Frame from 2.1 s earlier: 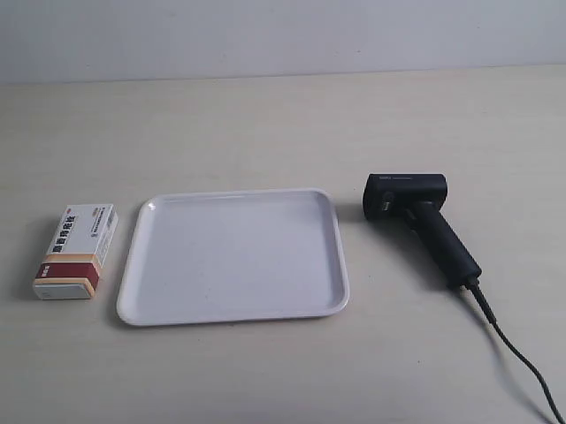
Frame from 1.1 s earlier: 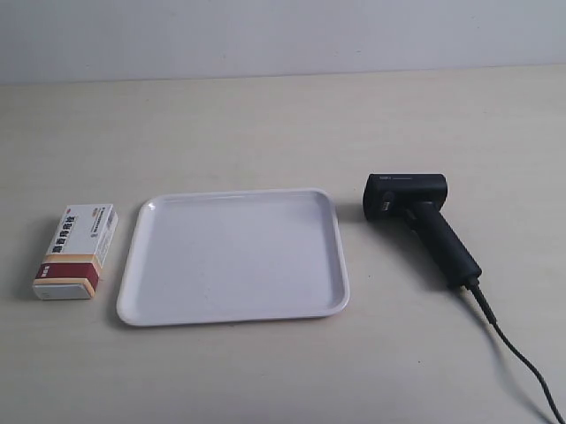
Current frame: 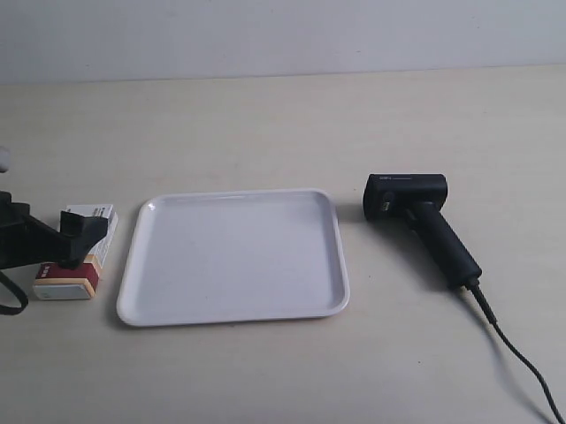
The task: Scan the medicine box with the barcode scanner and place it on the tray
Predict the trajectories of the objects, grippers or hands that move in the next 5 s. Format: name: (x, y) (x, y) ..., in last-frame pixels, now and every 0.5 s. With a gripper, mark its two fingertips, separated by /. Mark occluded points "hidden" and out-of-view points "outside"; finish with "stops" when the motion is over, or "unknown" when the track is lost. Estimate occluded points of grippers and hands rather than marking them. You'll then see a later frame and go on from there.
white and red medicine box: (76, 252) (82, 235) (88, 218) (94, 201) (164, 197) (221, 195) (219, 199) (214, 209) (214, 221) (211, 229) (207, 238)
black barcode scanner: (423, 223) (423, 223) (423, 223) (423, 223) (423, 223) (423, 223) (425, 214) (433, 181) (430, 185) (424, 199) (419, 212)
robot's left gripper: (29, 214)/(104, 227) (52, 235)/(121, 249) (66, 242)/(106, 253) (74, 193)/(112, 209) (219, 180)/(230, 220) (220, 179)/(230, 220) (219, 187)/(230, 227) (213, 195)/(222, 234) (214, 218)/(222, 256) (209, 216)/(229, 274) (190, 105)/(214, 137)
robot's right gripper: outside outside outside outside (489, 191)/(506, 194) (388, 209)/(457, 199) (396, 218)/(441, 204) (410, 185)/(448, 154) (401, 206)/(440, 182) (389, 225)/(439, 209) (455, 73)/(499, 65)

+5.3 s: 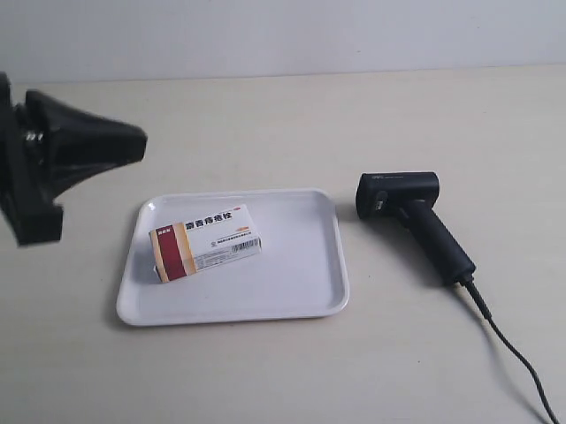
robot's left gripper: (143, 141)/(144, 143) outside outside outside outside stops

